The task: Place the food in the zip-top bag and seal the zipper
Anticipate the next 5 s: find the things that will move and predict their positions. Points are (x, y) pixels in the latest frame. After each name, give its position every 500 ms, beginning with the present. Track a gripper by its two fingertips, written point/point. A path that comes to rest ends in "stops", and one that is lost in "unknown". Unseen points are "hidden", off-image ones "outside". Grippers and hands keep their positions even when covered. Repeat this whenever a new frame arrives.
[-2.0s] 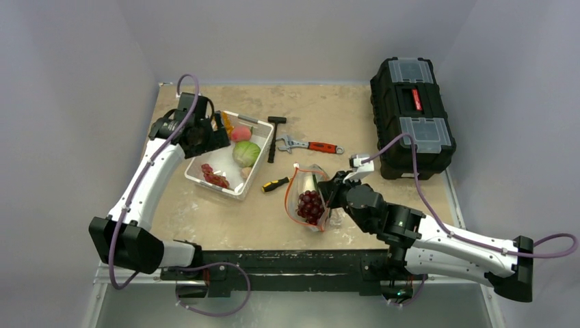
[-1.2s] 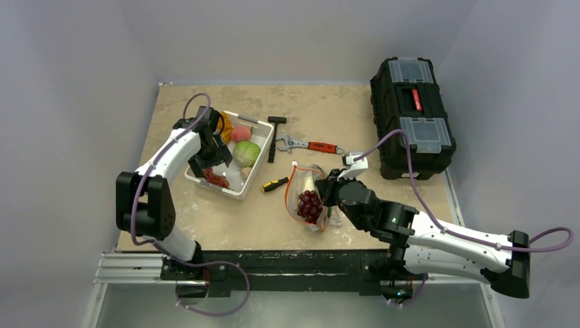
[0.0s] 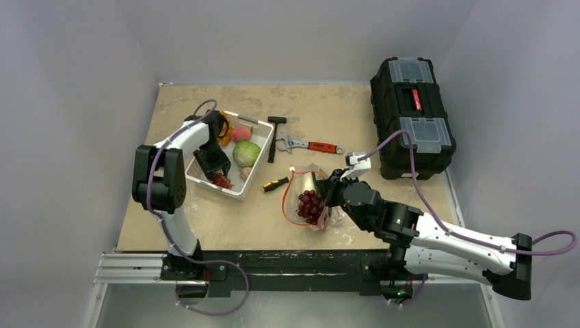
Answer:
light red grape bunch: (217, 178) (229, 168) (249, 164) (285, 179) (293, 195) (290, 199) (294, 206) (300, 206) (299, 206) (301, 203) (304, 202)
dark purple grape bunch: (310, 207) (309, 207) (308, 207) (306, 208) (301, 208) (299, 207) (301, 210) (302, 214) (302, 214) (304, 212) (307, 218)
dark green vegetable: (323, 190) (323, 190) (322, 191) (321, 192) (317, 196) (315, 196) (315, 196) hidden hidden (324, 196) (323, 216)
robot's left gripper: (215, 181)/(224, 177) (218, 164)/(220, 164) (251, 155)/(252, 155) (287, 185)/(288, 186) (293, 193)/(294, 194) (286, 194)/(287, 195) (297, 209)/(298, 210) (305, 195)/(306, 195) (303, 190)/(306, 191) (302, 184)/(313, 186) (299, 184)/(315, 188)
robot's right gripper: (317, 181)/(318, 181) (316, 181)/(317, 181) (313, 182)/(314, 182) (310, 180)/(311, 180) (305, 178)/(307, 178) (302, 179)/(303, 179) (303, 179)/(304, 179) (309, 182)/(310, 182) (306, 186)/(307, 186) (307, 188)/(308, 188) (314, 187)/(315, 187)

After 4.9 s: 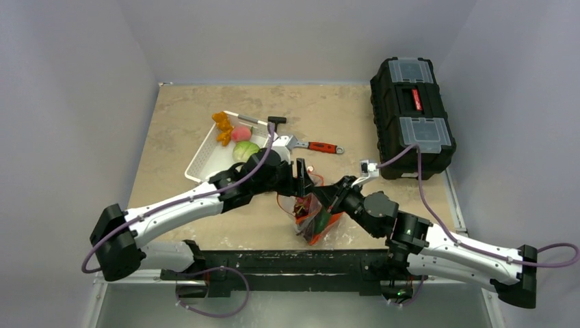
clear zip-top bag with orange zipper: (310, 208) (313, 207) (317, 204) (323, 202) (325, 197) (331, 207) stops
light red grape bunch: (304, 203) (308, 199) (314, 196) (322, 194) (324, 192) (329, 199) (329, 198) (329, 198) (330, 197) (327, 197) (325, 197)
dark purple grape bunch: (306, 218) (309, 216) (313, 214) (321, 212) (323, 211) (328, 218) stops
dark green vegetable: (323, 216) (327, 214) (329, 207) (329, 197) (327, 192) stops
robot's left gripper: (300, 184)/(316, 187) (281, 191)/(296, 196) (291, 204)/(293, 204) (313, 200)/(314, 200) (314, 199)/(315, 199) (305, 203)/(313, 206) (263, 166)/(283, 172) (217, 130)/(240, 121) (212, 123)/(234, 117) (209, 114)/(228, 112) (216, 115)/(223, 115)
robot's right gripper: (312, 188)/(313, 187) (318, 188)/(319, 188) (321, 187)/(322, 187) (334, 183)/(335, 183) (339, 181)/(340, 181) (342, 186)/(344, 186) (342, 184)/(343, 184) (342, 183)/(343, 183) (342, 183)/(343, 183) (336, 183)/(338, 183) (334, 183)/(336, 183)

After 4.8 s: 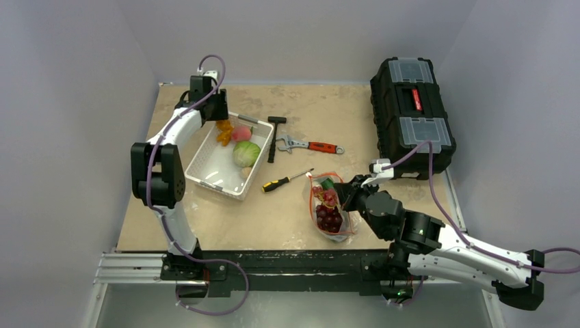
orange knobbly food piece: (224, 130) (225, 125) (236, 127) (281, 181) (310, 199) (317, 195) (318, 195) (326, 202) (333, 208) stops
robot's left gripper: (214, 115)/(226, 115) (217, 116)/(219, 116) (224, 97)/(226, 96) (269, 180)/(271, 180) (297, 191)/(299, 190) (300, 185)/(301, 184) (301, 183)/(303, 182) (315, 193)/(317, 193) (324, 200)/(326, 200) (323, 205)/(335, 205) (312, 206)/(332, 211)

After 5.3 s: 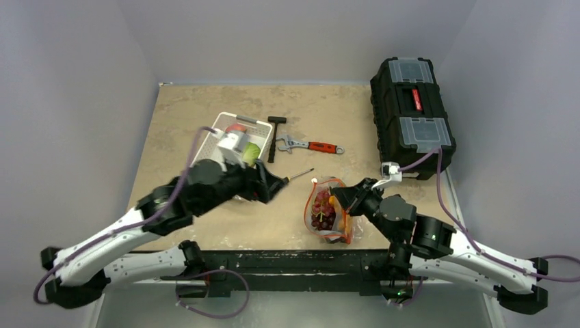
beige garlic bulb: hidden (246, 172) hidden hidden hidden hidden (243, 166) (282, 193) (310, 213) hidden hidden
robot's left gripper: (265, 173)/(287, 181) (210, 146)/(238, 146) (231, 167)/(244, 161) (241, 173)/(249, 169) (242, 177)/(253, 171) (242, 173)/(251, 168) (237, 165)/(245, 161) (275, 201)/(283, 202) (312, 208)/(322, 213) (317, 208)/(327, 212) (318, 217)/(331, 221)

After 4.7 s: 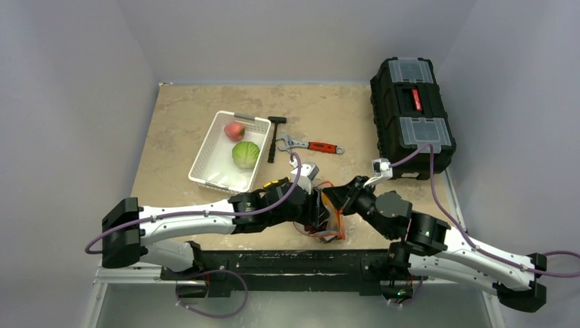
pink-red peach: (235, 131) (235, 131) (235, 131) (235, 131) (235, 131) (235, 131) (235, 131) (235, 131) (234, 123) (271, 159) (307, 202)
robot's left gripper: (319, 210)/(329, 214) (316, 217)/(335, 222) (304, 211)/(322, 218) (242, 177)/(267, 177) (215, 164)/(242, 154) (222, 144)/(239, 124) (226, 143)/(237, 122) (230, 136)/(236, 123) (223, 134)/(231, 121) (263, 152)/(274, 149) (305, 212)/(314, 221)

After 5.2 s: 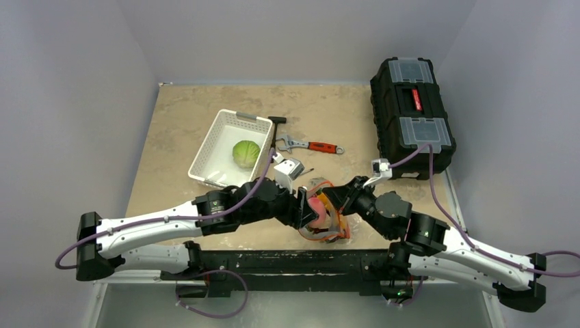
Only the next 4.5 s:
clear zip-top bag with orange zipper: (324, 210) (324, 210) (323, 214) (326, 210) (325, 210) (306, 210) (295, 211) (288, 211) (285, 212) (284, 213)
orange knobbly food piece: (329, 208) (331, 209) (334, 215) (332, 209) (331, 208) hidden hidden (280, 193) (279, 194) hidden
beige garlic bulb: (323, 220) (324, 222) (324, 225) (327, 223) (325, 222) (309, 218) hidden hidden hidden hidden
pink-red peach: (314, 212) (317, 204) (316, 199) (316, 207) (315, 206) (302, 199) (294, 198) (289, 201) (286, 203) (280, 207)
dark purple grape bunch: (317, 227) (317, 227) (317, 228) (318, 227) (317, 227) (303, 224) (295, 225) (292, 227) (290, 228) (288, 230)
dark green vegetable: hidden hidden hidden hidden hidden (288, 189) (284, 192) (279, 195) (276, 197) hidden
robot's left gripper: (304, 206)/(317, 214) (309, 200)/(324, 207) (301, 199)/(327, 211) (288, 205)/(302, 210) (294, 218)/(306, 223) (292, 216)/(293, 217) (277, 218)/(278, 218) stops
robot's right gripper: (324, 188)/(325, 188) (325, 189)/(326, 189) (327, 189)/(328, 189) (326, 189)/(327, 189) (324, 189)/(325, 189) (316, 188)/(317, 187) (295, 188)/(297, 186) (285, 192)/(296, 182) (272, 207)/(275, 202) (281, 204)/(286, 199)

